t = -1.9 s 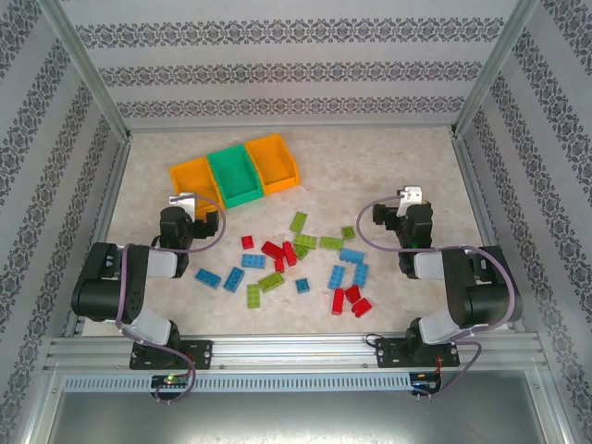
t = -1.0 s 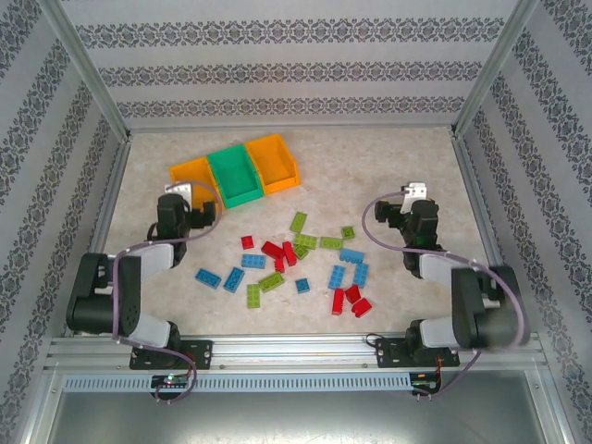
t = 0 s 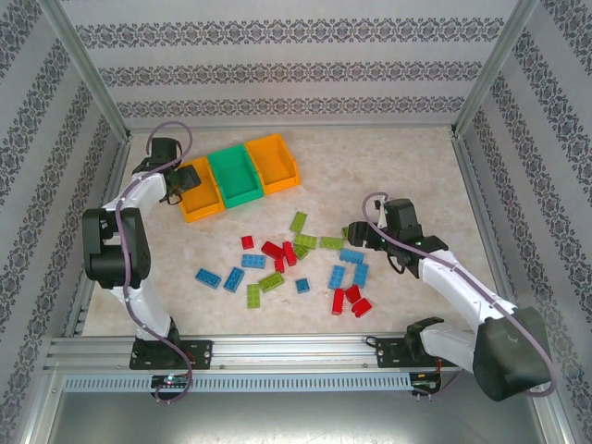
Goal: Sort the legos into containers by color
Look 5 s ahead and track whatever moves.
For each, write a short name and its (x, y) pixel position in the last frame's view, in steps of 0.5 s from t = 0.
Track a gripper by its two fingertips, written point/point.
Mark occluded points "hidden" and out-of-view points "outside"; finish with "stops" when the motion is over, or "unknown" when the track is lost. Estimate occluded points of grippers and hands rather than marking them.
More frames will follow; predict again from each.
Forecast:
orange plastic bin: (197, 189) (210, 188) (230, 188) (249, 187) stops
green plastic bin: (235, 176) (246, 174) (268, 178) (289, 181) stops
orange plastic bin: (272, 164) (283, 162) (306, 168) (329, 175) stops
robot's left gripper: (168, 191)/(191, 180) (185, 193)/(189, 191) (220, 193)/(224, 192) (231, 187)/(236, 186) (217, 188)/(240, 184) (224, 205)/(254, 204) (236, 208)/(266, 212) (240, 209)/(270, 216) (241, 210)/(271, 217) (242, 211)/(271, 218) (235, 210)/(266, 216)
robot's right gripper: (354, 231)/(380, 233) (360, 238)/(387, 242) (360, 244)/(388, 249) (359, 248)/(387, 252) (348, 260)/(373, 259) (348, 285)/(371, 282) (351, 301)/(375, 297) (352, 308)/(374, 303) (354, 312)/(374, 306) (355, 309)/(369, 305) (342, 265)/(355, 264)

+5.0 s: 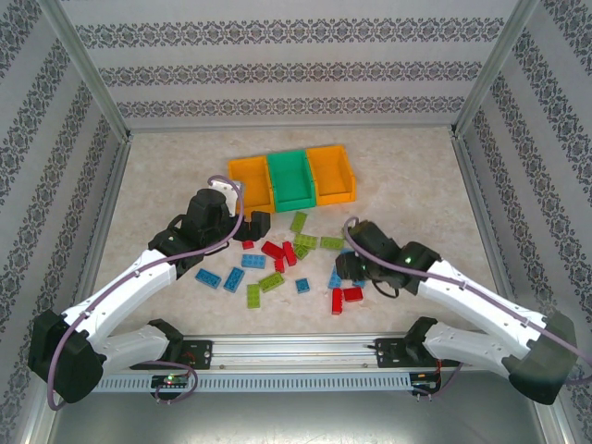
orange plastic bin: (331, 175) (331, 175) (331, 175) (331, 175) (333, 174) (334, 174) (334, 174) (334, 174) (335, 177) (337, 182) (338, 187)
robot's left gripper: (236, 210)/(267, 216) (229, 219)/(260, 223) (226, 233)/(258, 236) (237, 243)/(263, 244) (236, 242)/(259, 242) (239, 240)/(259, 239) (240, 241)/(256, 240) (242, 240)/(252, 240) stops
robot's right gripper: (342, 266)/(356, 265) (304, 194)/(317, 195) (283, 171)/(296, 173) (287, 181)/(301, 182) (286, 183)/(306, 184) (305, 182)/(324, 182) (307, 192)/(327, 191) (305, 194)/(324, 193) (304, 195)/(323, 194) (303, 200)/(321, 199) (304, 204)/(324, 203)

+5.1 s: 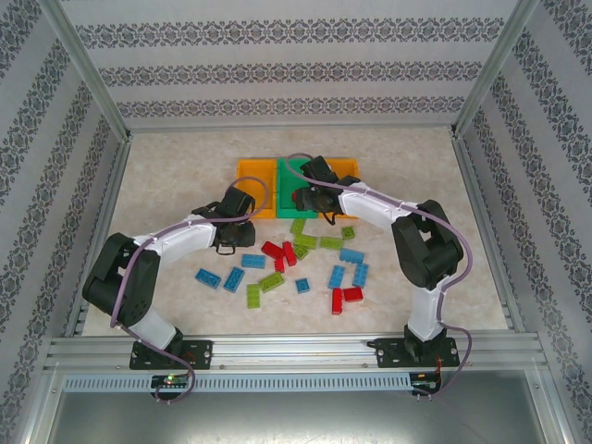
long lime green lego: (298, 226) (298, 226) (305, 227) (311, 227) stops
robot's left gripper: (241, 237)/(249, 238) (262, 227)/(269, 227) (291, 191)/(295, 191) (287, 196)/(294, 196) (274, 206)/(282, 207) (266, 210)/(277, 212) (253, 226)/(275, 230) (239, 244)/(262, 247) (228, 266)/(249, 270) (231, 272)/(249, 276) (229, 277)/(242, 280)
robot's right gripper: (304, 202)/(324, 202) (311, 205)/(332, 205) (328, 226)/(351, 226) (330, 230)/(350, 230) (327, 226)/(343, 225) (322, 229)/(338, 228) (325, 228)/(345, 227) (333, 237)/(355, 237) (336, 233)/(358, 233) (345, 229)/(368, 232) (348, 230)/(370, 233)

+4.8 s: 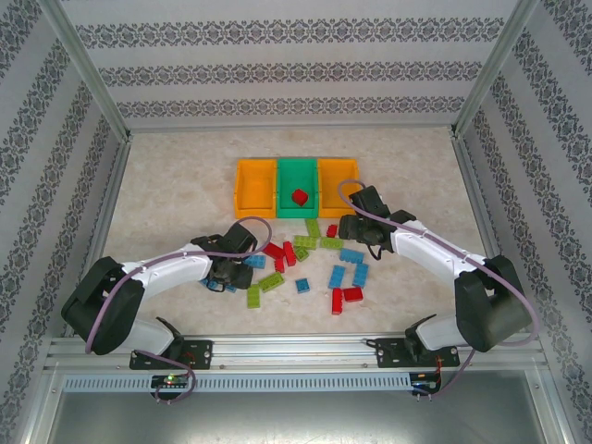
long blue lego brick: (234, 279) (233, 280) (234, 273) (243, 238) (253, 202) (261, 192) (267, 197) stops
robot's left gripper: (229, 276)/(244, 280) (230, 277)/(240, 279) (231, 277)/(240, 278) (239, 235)/(249, 237) (246, 188)/(255, 188) (251, 186)/(266, 186) (243, 196)/(268, 195) (235, 208)/(262, 208) (233, 206)/(261, 206) (229, 206)/(258, 206) (221, 220)/(250, 220)
robot's right gripper: (347, 229)/(370, 232) (350, 236)/(372, 239) (351, 237)/(373, 240) (351, 240)/(373, 243) (347, 244)/(370, 248) (342, 247)/(367, 251) (329, 233)/(351, 236) (322, 232)/(340, 235) (328, 232)/(341, 235) (330, 232)/(337, 233) (301, 193)/(308, 194)

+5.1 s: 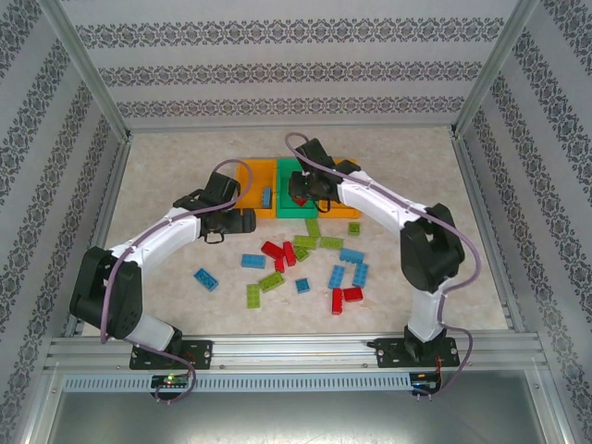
long blue lego brick: (206, 279) (206, 279) (206, 279) (207, 279) (209, 275) (211, 263) hidden hidden (257, 197) stops
robot's left gripper: (218, 224)/(248, 223) (199, 260)/(230, 250) (197, 284)/(225, 268) (201, 286)/(223, 273) (206, 283)/(217, 277) (212, 252)/(221, 248) (238, 191)/(248, 189) (249, 185)/(261, 184) (239, 186)/(266, 184) (232, 196)/(263, 193) (231, 197)/(262, 194)
robot's right gripper: (296, 189)/(304, 190) (291, 186)/(306, 188) (283, 184)/(304, 187) (286, 181)/(309, 184) (286, 187)/(307, 190) (283, 192)/(304, 198) (282, 178)/(301, 185) (292, 178)/(313, 185) (328, 230)/(353, 235) (340, 248)/(370, 256) (338, 257)/(364, 263)

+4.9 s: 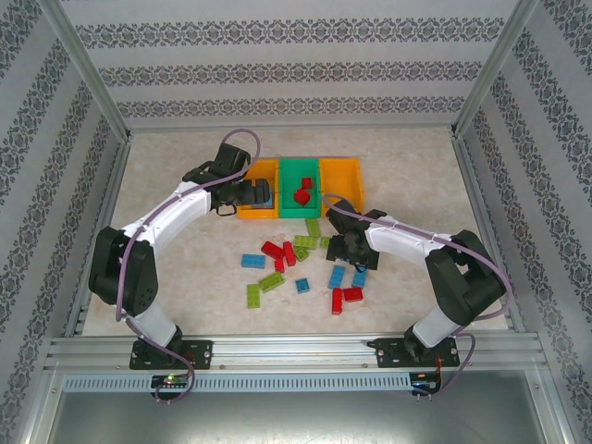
robot's left gripper: (231, 196)/(262, 194) (229, 198)/(261, 195) (214, 205)/(246, 199) (201, 230)/(232, 222) (223, 244)/(256, 241) (236, 257)/(267, 256) (239, 262)/(266, 262) (242, 262)/(262, 262) (240, 256)/(260, 256) (238, 191)/(258, 190) (248, 170)/(266, 169)
robot's right gripper: (337, 257)/(365, 263) (340, 255)/(360, 259) (293, 218)/(312, 220) (255, 178)/(272, 180) (250, 177)/(271, 181) (242, 174)/(266, 180) (254, 168)/(279, 175) (284, 182)/(309, 189) (316, 200)/(342, 208) (334, 224)/(363, 232) (340, 233)/(367, 242)

